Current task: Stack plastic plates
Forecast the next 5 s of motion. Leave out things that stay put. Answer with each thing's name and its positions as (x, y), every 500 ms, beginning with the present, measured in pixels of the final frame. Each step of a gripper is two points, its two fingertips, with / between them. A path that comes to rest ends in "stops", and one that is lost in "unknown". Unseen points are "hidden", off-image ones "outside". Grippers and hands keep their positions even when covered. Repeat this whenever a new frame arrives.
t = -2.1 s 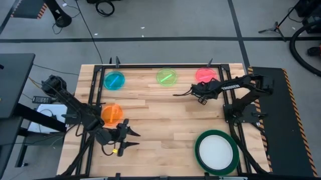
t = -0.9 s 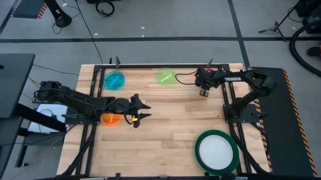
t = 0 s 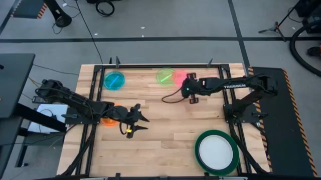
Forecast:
pink translucent plate: (182, 78) (170, 77) (163, 76) stops
blue translucent plate: (114, 80) (114, 80) (114, 80) (114, 80) (114, 80) (114, 80) (114, 80) (114, 80) (114, 80) (121, 78) (135, 73)
robot's left gripper: (149, 122)/(148, 128) (147, 113)/(147, 120) (132, 102)/(134, 107) (130, 96)/(133, 101) (119, 89)/(124, 93) (122, 86)/(127, 89) (119, 78)/(124, 81) (121, 82)/(125, 85) (122, 81)/(125, 83) (124, 82)/(124, 82) (144, 79)/(144, 79)
robot's right gripper: (188, 87)/(188, 87) (175, 85)/(175, 84) (169, 83)/(168, 82) (173, 85)/(172, 81) (175, 95)/(174, 89) (174, 103)/(174, 97) (174, 107)/(174, 101) (174, 107)/(173, 101) (174, 107)/(173, 101) (175, 109)/(174, 103) (176, 110)/(175, 104)

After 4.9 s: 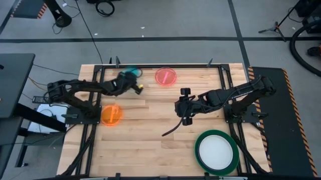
blue translucent plate: (129, 74) (155, 67) (169, 74) (166, 75) stops
robot's left gripper: (137, 79)/(137, 79) (160, 75)/(160, 75) (170, 82)/(170, 82) (168, 83)/(168, 83) (169, 80)/(170, 83) (150, 92)/(151, 96) (130, 117)/(131, 122) (112, 119)/(117, 124) (115, 122)/(120, 128) (113, 119)/(117, 124) (115, 123)/(115, 123)
robot's right gripper: (176, 109)/(175, 103) (176, 114)/(175, 108) (178, 115)/(176, 109) (178, 116)/(177, 110) (178, 116)/(177, 110) (179, 117)/(178, 111) (176, 123)/(175, 117) (172, 132)/(171, 126) (168, 138)/(167, 132) stops

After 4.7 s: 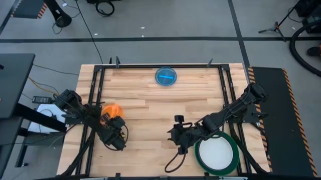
orange translucent plate: (112, 114) (116, 111) (134, 93) (156, 84) (170, 79) (168, 78) (165, 79) (164, 83) (164, 83) (164, 83) (164, 79)
robot's left gripper: (114, 121)/(116, 124) (116, 123)/(117, 123) (141, 103)/(141, 103) (161, 86)/(161, 86) (168, 89)/(168, 89) (166, 86)/(165, 86) (166, 87)/(166, 88) (154, 85)/(154, 90) (136, 85)/(138, 90) (136, 90)/(137, 95) (135, 93)/(137, 98)
robot's right gripper: (168, 139)/(168, 133) (170, 139)/(169, 133) (167, 136)/(167, 129) (169, 136)/(169, 129) (174, 133)/(174, 127) (174, 131)/(174, 126) (172, 127)/(173, 121) (176, 121)/(176, 116) (164, 114)/(164, 109) (161, 105)/(162, 101) (162, 94)/(163, 90)

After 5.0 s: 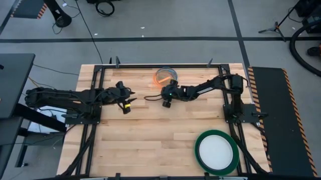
pink translucent plate: (166, 76) (166, 76) (166, 76) (166, 76) (170, 75) (167, 84) (164, 102) (168, 114) (172, 114) (171, 114) (173, 107)
green translucent plate: (167, 77) (167, 77) (167, 77) (167, 77) (171, 75) (167, 84) (164, 102) (168, 114) (172, 114) (171, 114) (173, 107)
blue translucent plate: (166, 76) (166, 76) (166, 76) (166, 76) (170, 75) (167, 84) (164, 102) (168, 114) (172, 114) (171, 114) (173, 106)
orange translucent plate: (164, 79) (166, 77) (166, 76) (166, 76) (170, 74) (167, 83) (164, 101) (168, 114) (172, 114) (171, 114) (173, 106)
robot's left gripper: (135, 93)/(137, 98) (134, 99)/(136, 104) (135, 99)/(137, 104) (136, 104)/(137, 109) (137, 109)/(138, 115) (133, 111)/(134, 116) (134, 111)/(135, 116) stops
robot's right gripper: (162, 94)/(163, 90) (165, 90)/(166, 86) (168, 88)/(169, 84) (170, 88)/(171, 84) (171, 86)/(171, 85) (167, 92)/(167, 92) (165, 112)/(165, 112) (169, 125)/(169, 125) (173, 129)/(173, 127) (174, 126)/(174, 123) (175, 119)/(175, 117)

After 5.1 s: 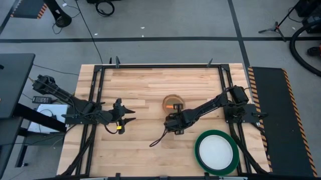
pink translucent plate: (174, 105) (174, 105) (178, 111) (176, 113) (175, 113) (175, 112) (175, 112) (175, 112) (176, 113) (178, 114) (180, 116)
green translucent plate: (174, 105) (174, 105) (178, 111) (176, 113) (175, 113) (175, 112) (175, 112) (175, 112) (176, 113) (178, 114) (180, 116)
blue translucent plate: (174, 105) (174, 105) (178, 111) (176, 113) (175, 113) (175, 112) (175, 112) (175, 112) (176, 113) (178, 114) (180, 116)
orange translucent plate: (174, 105) (174, 105) (178, 111) (176, 113) (175, 113) (175, 112) (175, 112) (175, 112) (176, 113) (178, 114) (180, 116)
robot's right gripper: (175, 117)/(175, 117) (176, 117)/(176, 117) (180, 123)/(180, 123) (176, 128)/(176, 128) (179, 125)/(178, 123) (178, 125)/(178, 123) (178, 129)/(177, 126) (176, 126)/(176, 120) (178, 121)/(178, 118) (180, 121)/(180, 121) (181, 125)/(181, 125)

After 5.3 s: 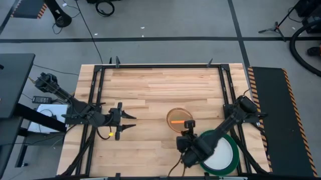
pink translucent plate: (180, 120) (190, 132) (213, 153) (217, 153) (215, 150) stops
green translucent plate: (180, 120) (190, 132) (213, 153) (217, 153) (215, 150) stops
blue translucent plate: (180, 120) (190, 132) (213, 153) (217, 153) (215, 150) stops
orange translucent plate: (180, 120) (190, 132) (213, 153) (217, 153) (215, 150) stops
robot's left gripper: (136, 119)/(136, 125) (134, 129)/(132, 136) (131, 134)/(129, 141) (130, 136)/(127, 143) (134, 126)/(133, 133) (137, 120)/(136, 127) (132, 117)/(131, 123) (134, 120)/(133, 126) (135, 102)/(135, 107) (132, 91)/(134, 96) (130, 99)/(130, 104)
robot's right gripper: (182, 131)/(182, 131) (192, 143)/(192, 142) (212, 162)/(213, 161) (221, 158)/(221, 158) (214, 157)/(214, 156) (211, 158)/(212, 156) (207, 152)/(208, 147) (171, 146)/(171, 140) (161, 124)/(160, 119) (171, 110)/(172, 108) (185, 95)/(185, 95)

